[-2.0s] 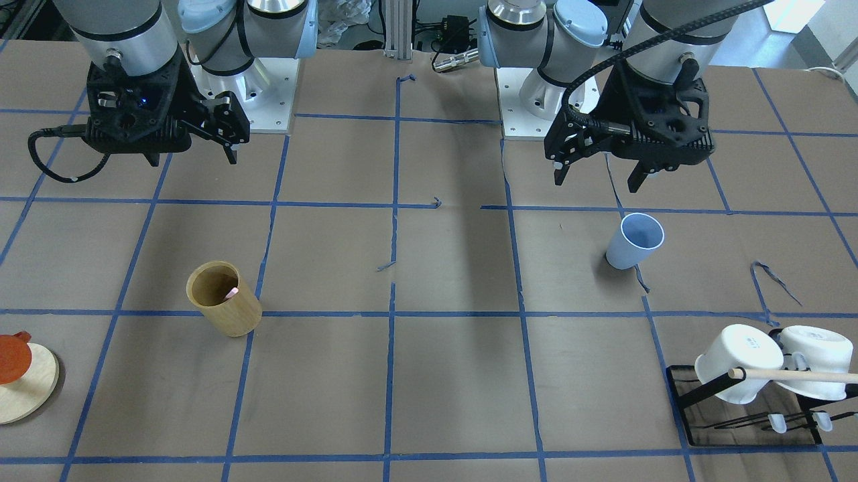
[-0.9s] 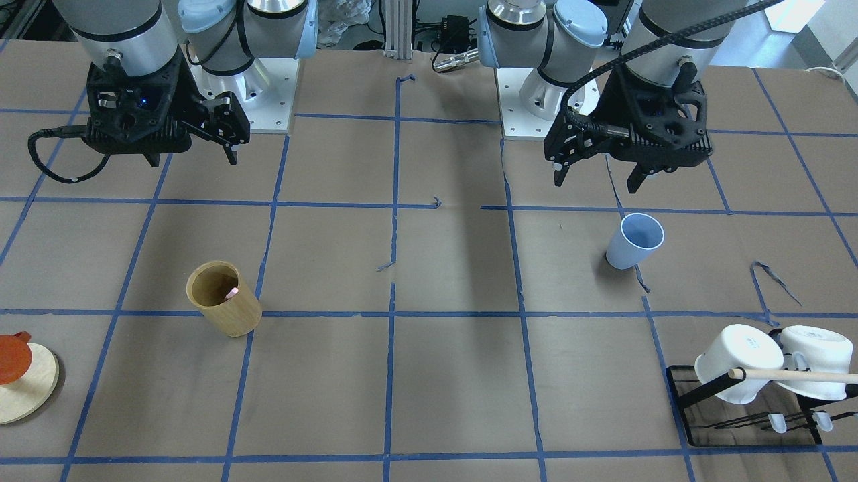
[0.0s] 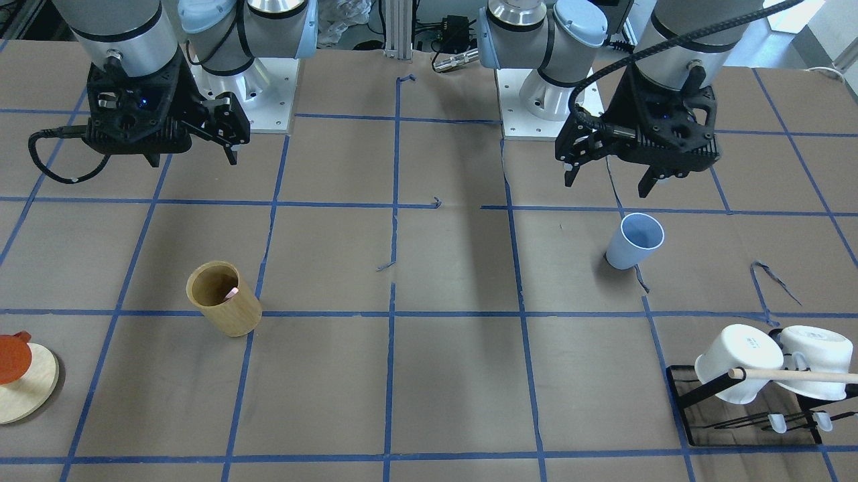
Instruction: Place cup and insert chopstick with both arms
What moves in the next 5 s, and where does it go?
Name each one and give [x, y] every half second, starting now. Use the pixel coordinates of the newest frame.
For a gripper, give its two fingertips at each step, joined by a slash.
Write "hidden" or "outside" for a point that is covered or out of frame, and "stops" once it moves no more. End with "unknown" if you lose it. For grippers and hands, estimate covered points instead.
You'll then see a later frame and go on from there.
light blue cup: [634, 241] [634, 241] [634, 241] [634, 241] [620, 241] [562, 240] [505, 239] [455, 248] [420, 274] [403, 288] [397, 295]
robot's left gripper: [638, 192]/[571, 183] [712, 210]/[651, 200] [719, 225]/[669, 217] [689, 232]/[646, 225] [664, 237]/[638, 232] [642, 233]/[640, 233] [563, 221]/[561, 220] [471, 235]/[468, 235] [435, 263]/[433, 263] [419, 283]/[417, 283] [415, 282]/[410, 282]
robot's right gripper: [231, 159]/[160, 160] [230, 159]/[159, 159] [230, 159]/[158, 159] [230, 160]/[158, 161] [229, 181]/[157, 182] [249, 230]/[179, 235] [267, 260]/[202, 276] [257, 279]/[203, 295] [248, 289]/[215, 299] [235, 294]/[229, 296] [229, 292]/[223, 294]

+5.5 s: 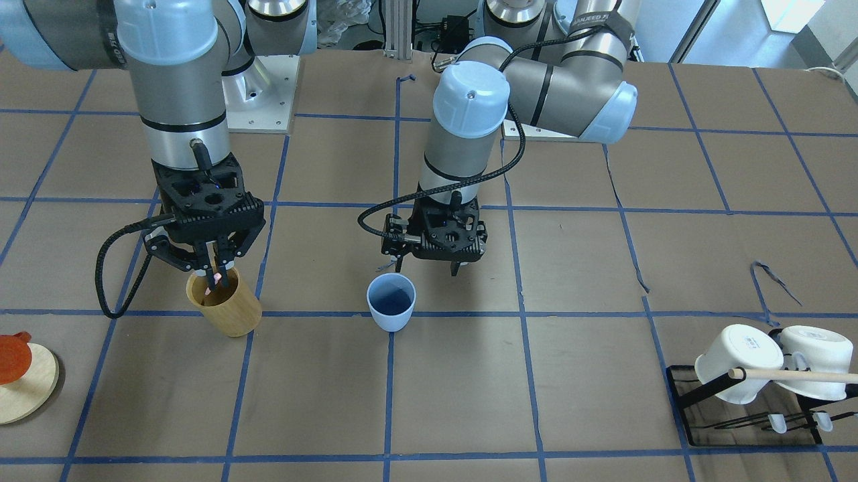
pink chopstick: [214, 287] [221, 280] [246, 273] [325, 263] [386, 258] [389, 266] [392, 275] [393, 285] [391, 299] [388, 313] [387, 316]
robot's left gripper: [451, 272]/[403, 269] [557, 237]/[493, 232] [617, 207]/[549, 203] [618, 194]/[550, 188] [627, 181]/[560, 177] [636, 172]/[569, 169] stops
robot's right gripper: [219, 283]/[212, 284] [213, 278]/[205, 280] [252, 265]/[244, 267] [343, 240]/[336, 243] [395, 251]/[388, 253] [400, 262]/[393, 265] [398, 269]/[392, 272] [394, 269]/[387, 271] [404, 265]/[377, 274] [410, 241]/[342, 259] [341, 212]/[269, 220]

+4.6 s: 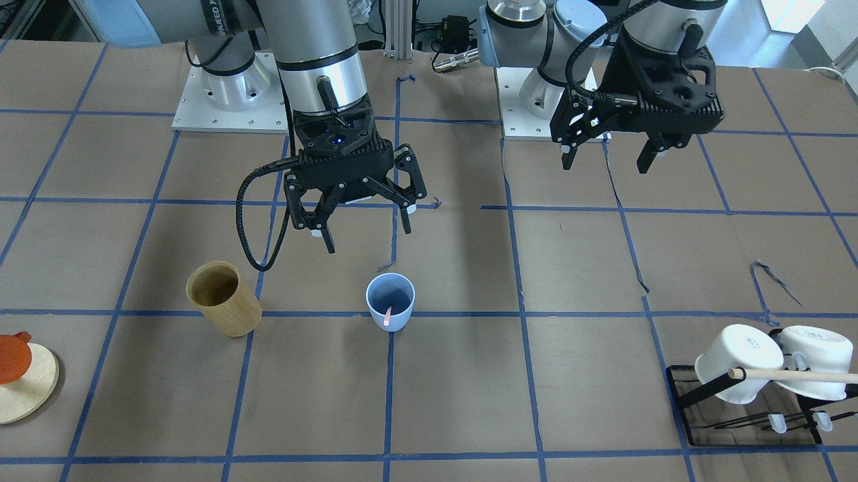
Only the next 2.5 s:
robot's left gripper: [636, 169]/[568, 166] [636, 169]/[567, 166] [602, 175]/[536, 170] [574, 193]/[511, 189] [565, 207]/[500, 204] [600, 196]/[531, 193]
robot's right gripper: [401, 233]/[332, 250] [316, 199]/[244, 204] [255, 155]/[187, 150] [253, 150]/[185, 149] [251, 144]/[183, 147] [235, 145]/[166, 146]

